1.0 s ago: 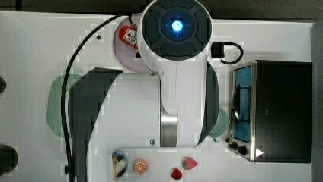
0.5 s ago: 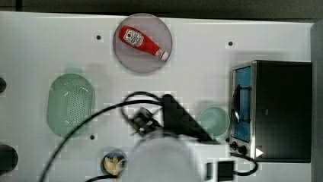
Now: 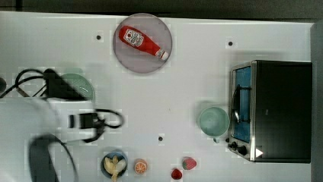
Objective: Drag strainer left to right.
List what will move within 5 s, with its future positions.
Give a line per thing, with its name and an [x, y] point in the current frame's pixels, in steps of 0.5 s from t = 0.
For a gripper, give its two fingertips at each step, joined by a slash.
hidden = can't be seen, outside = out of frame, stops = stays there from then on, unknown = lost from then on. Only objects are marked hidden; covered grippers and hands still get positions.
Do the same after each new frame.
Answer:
green oval strainer: [71, 106] [71, 106] [71, 106] [73, 107] [80, 108] [94, 108] [115, 108] [138, 107] [158, 110] [168, 110] [175, 110]
gripper: [99, 123]/[73, 99] [71, 136]/[59, 114] [68, 131]/[65, 109] [85, 126]/[82, 105] [97, 117]/[97, 97] [106, 118]/[107, 98] [128, 120]/[129, 100] [149, 117]/[151, 97] [171, 120]/[174, 100] [185, 122]/[187, 102] [184, 119]/[181, 98]

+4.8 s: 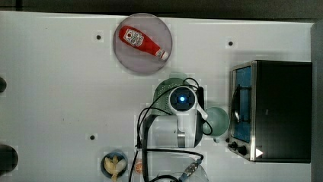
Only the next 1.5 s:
gripper: [185, 120]/[185, 99] [183, 118]/[174, 97] [179, 118]/[163, 91] [189, 149]/[168, 120]

